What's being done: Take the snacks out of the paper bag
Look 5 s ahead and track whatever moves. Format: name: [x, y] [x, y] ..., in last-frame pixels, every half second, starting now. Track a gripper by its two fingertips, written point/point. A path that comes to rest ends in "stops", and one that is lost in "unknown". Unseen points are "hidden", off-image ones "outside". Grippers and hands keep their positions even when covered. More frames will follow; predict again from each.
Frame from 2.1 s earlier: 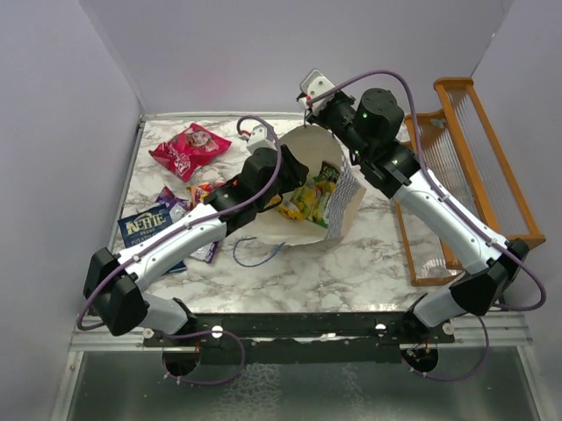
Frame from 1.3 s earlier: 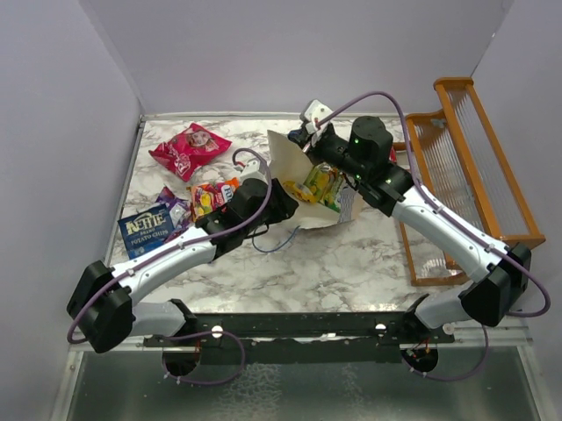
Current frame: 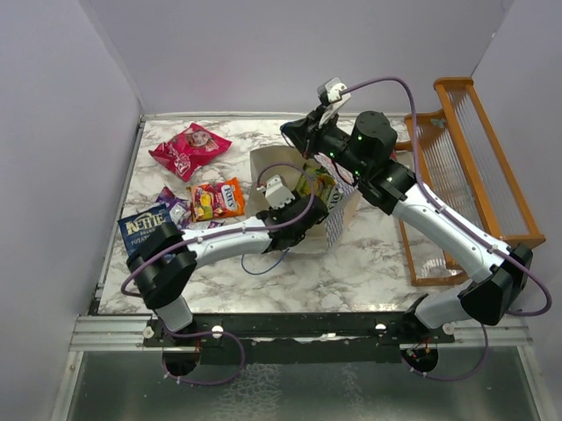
checkered paper bag: [306, 200] [297, 207] [297, 203] [296, 198] [297, 192] [297, 189] [301, 184] [317, 180] [333, 182] [321, 191] [318, 199]
small yellow snack packet: [305, 188] [306, 196] [306, 198] [307, 197] [299, 192] [294, 184] [277, 162] [228, 155] [186, 175] hidden [196, 208]
green Fox's candy bag: [320, 186] [310, 195] [310, 196] [313, 194] [317, 198] [315, 203] [312, 199] [320, 195] [337, 194] [326, 203] [324, 216]
brown M&M's packet: hidden hidden hidden hidden [318, 179] [317, 178] [317, 178] [337, 184] [365, 193] [352, 194] [347, 200]
robot's left gripper: [299, 217]/[307, 212] [282, 218]/[296, 206] [285, 209]/[297, 199] [289, 204]/[291, 203] [297, 200]/[298, 199] [300, 197]/[301, 197] [290, 179]/[292, 179] [205, 165]/[207, 165] [203, 202]/[205, 202] [206, 219]/[207, 218] [200, 218]/[201, 217]
robot's right gripper: [281, 127]/[282, 125] [272, 134]/[273, 133] [272, 136]/[273, 135] [276, 138]/[277, 137] [288, 139]/[290, 137] [291, 135]/[292, 134] [312, 112]/[314, 111] [357, 109]/[359, 108] [363, 110]/[365, 109] [355, 111]/[357, 110] [345, 108]/[347, 107]

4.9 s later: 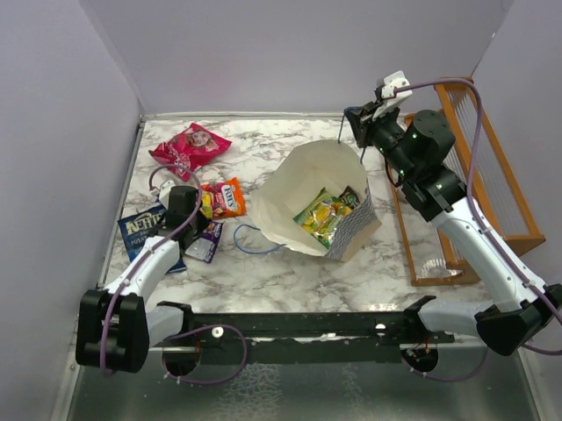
checkered paper bag: [318, 200] [319, 196] [315, 186] [320, 183] [314, 177] [314, 175] [312, 178] [314, 179] [313, 166] [319, 162] [311, 172]
green Fox's candy bag: [323, 217] [327, 211] [324, 200] [328, 198] [324, 190] [321, 185] [318, 190] [306, 202] [320, 181] [326, 162] [316, 184]
brown M&M's packet: [346, 201] [349, 194] [340, 179] [347, 177] [330, 166] [332, 165] [325, 168] [308, 175] [329, 165] hidden [320, 161]
robot's left gripper: [203, 219]/[204, 218] [197, 216]/[201, 212] [190, 208]/[206, 196] [201, 187]/[215, 177] [216, 178]/[228, 171] [217, 182]/[231, 174] [226, 178]/[236, 171] [299, 190]/[309, 190] [299, 173]/[312, 174] [296, 190]/[311, 192] [305, 209]/[318, 209]
robot's right gripper: [346, 109]/[348, 107] [343, 107]/[345, 106] [337, 93]/[339, 91] [331, 88]/[333, 86] [323, 81]/[325, 79] [309, 124]/[311, 123] [303, 122]/[304, 121] [316, 91]/[318, 89] [333, 78]/[334, 76] [307, 97]/[309, 95] [293, 120]/[294, 118]

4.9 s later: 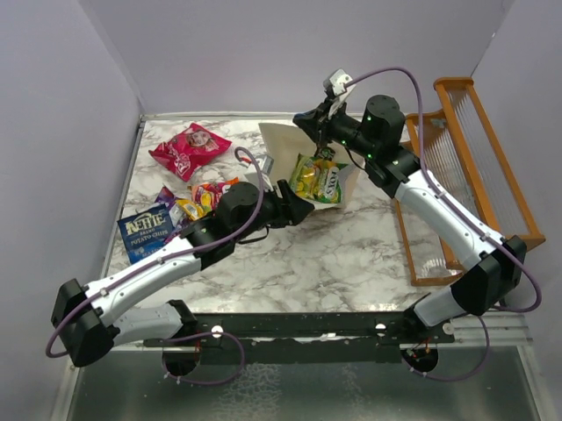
checkered paper bag: [311, 167] [314, 197] [316, 185] [328, 146] [327, 158] [318, 170] [315, 179] [312, 188] [307, 193] stops
green Fox's candy bag: [317, 180] [310, 203] [310, 208] [336, 155] [339, 159] [330, 167] [327, 172] [323, 177] [321, 183] [325, 185] [328, 186]
brown M&M's packet: [324, 157] [300, 180] [306, 181] hidden hidden hidden hidden hidden hidden hidden hidden
robot's left gripper: [300, 206]/[314, 206] [301, 203]/[312, 203] [317, 203]/[330, 204] [301, 176]/[320, 181] [272, 193]/[291, 194] [273, 200]/[291, 199] [288, 201]/[308, 198] [305, 200]/[319, 200] [303, 196]/[314, 198] [308, 188]/[321, 192] [297, 179]/[316, 185]
robot's right gripper: [293, 119]/[294, 118] [291, 122]/[292, 121] [309, 105]/[311, 104] [352, 66]/[354, 65] [315, 107]/[317, 106] [294, 119]/[296, 118] [290, 145]/[291, 143] [288, 145]/[289, 143] [289, 138]/[290, 137] stops

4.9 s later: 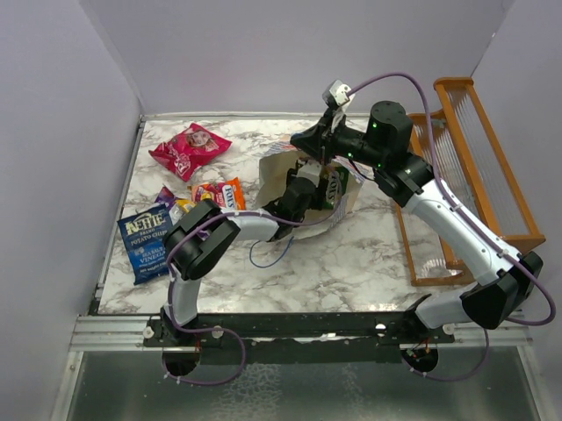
checkered paper bag: [307, 189] [309, 192] [313, 189] [314, 182] [319, 182] [325, 185] [331, 193] [328, 195] [328, 194] [328, 195] [327, 191]
green Fox's candy bag: [328, 186] [328, 185] [331, 184] [329, 185] [334, 187] [315, 177] [276, 161] [225, 149] [220, 185] [209, 195] [206, 199]
robot's left gripper: [301, 183]/[320, 189] [296, 180]/[316, 187] [308, 180]/[314, 182] [312, 181]/[313, 181] [312, 187]/[312, 187] [305, 180]/[305, 180] [266, 170]/[266, 170] [207, 158]/[207, 158] [198, 193]/[198, 193] [192, 200]/[192, 200] [181, 193]/[201, 185]
robot's right gripper: [290, 140]/[291, 139] [292, 140]/[293, 138] [293, 141]/[294, 140] [295, 146]/[296, 145] [306, 132]/[307, 131] [320, 119]/[322, 118] [334, 112]/[336, 111] [337, 111]/[339, 110] [346, 108]/[348, 107] stops

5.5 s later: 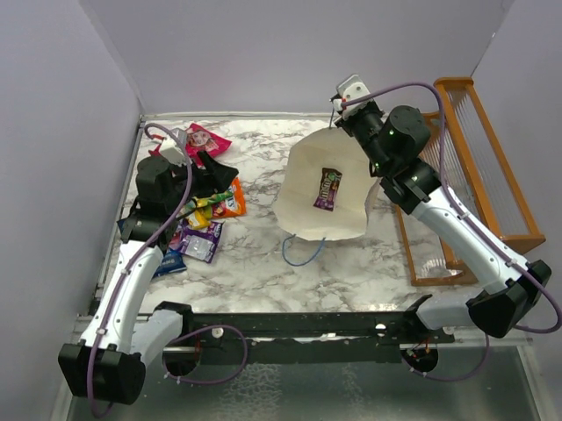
checkered paper bag: [325, 185] [319, 187] [312, 200] [307, 209] [304, 212] [302, 214] stops
green Fox's candy bag: [203, 202] [200, 196] stops
brown M&M's packet: [328, 189] [328, 187] [326, 193] [321, 196] [316, 196] hidden hidden hidden hidden hidden hidden
robot's left gripper: [219, 172]/[237, 169] [232, 170]/[245, 168] [282, 209]/[291, 211] [292, 230]/[303, 236] [309, 225]/[313, 227] [313, 209]/[317, 211] [307, 201]/[316, 205] [293, 204]/[311, 210] [297, 206]/[304, 208] [300, 197]/[303, 198] [281, 207]/[306, 213]
robot's right gripper: [340, 92]/[342, 90] [319, 108]/[320, 106] [282, 145]/[283, 144] [284, 152]/[285, 150] [286, 149]/[288, 147] [288, 143]/[289, 141] [289, 143]/[290, 142] [294, 140]/[295, 139] stops

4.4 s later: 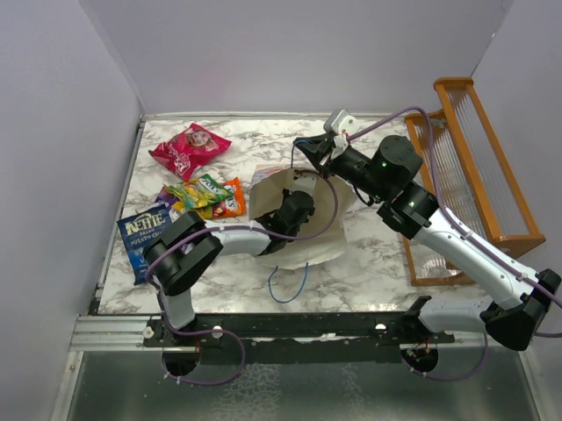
checkered paper bag: [299, 216] [299, 214] [299, 213] [300, 206] [301, 197] [304, 189] [310, 184] [318, 182] [327, 180] [336, 179] [344, 178]
brown M&M's packet: hidden hidden hidden hidden [305, 195] [289, 192] hidden hidden hidden hidden hidden
robot's left gripper: [301, 199]/[301, 199] [285, 204]/[309, 210] [284, 205]/[306, 210] [294, 203]/[299, 205] [302, 203]/[307, 205] [290, 195]/[296, 198] [236, 169]/[243, 171] [197, 205]/[204, 205] [199, 214]/[206, 213] [226, 226]/[233, 226] [216, 234]/[221, 233]
robot's right gripper: [295, 140]/[296, 138] [295, 140]/[296, 138] [293, 140]/[294, 138] [294, 141]/[295, 139] [300, 135]/[302, 133] [306, 113]/[308, 112] [316, 102]/[318, 101] [317, 101]/[319, 100] [340, 108]/[341, 108] [375, 117]/[378, 118] [376, 105]/[399, 102]

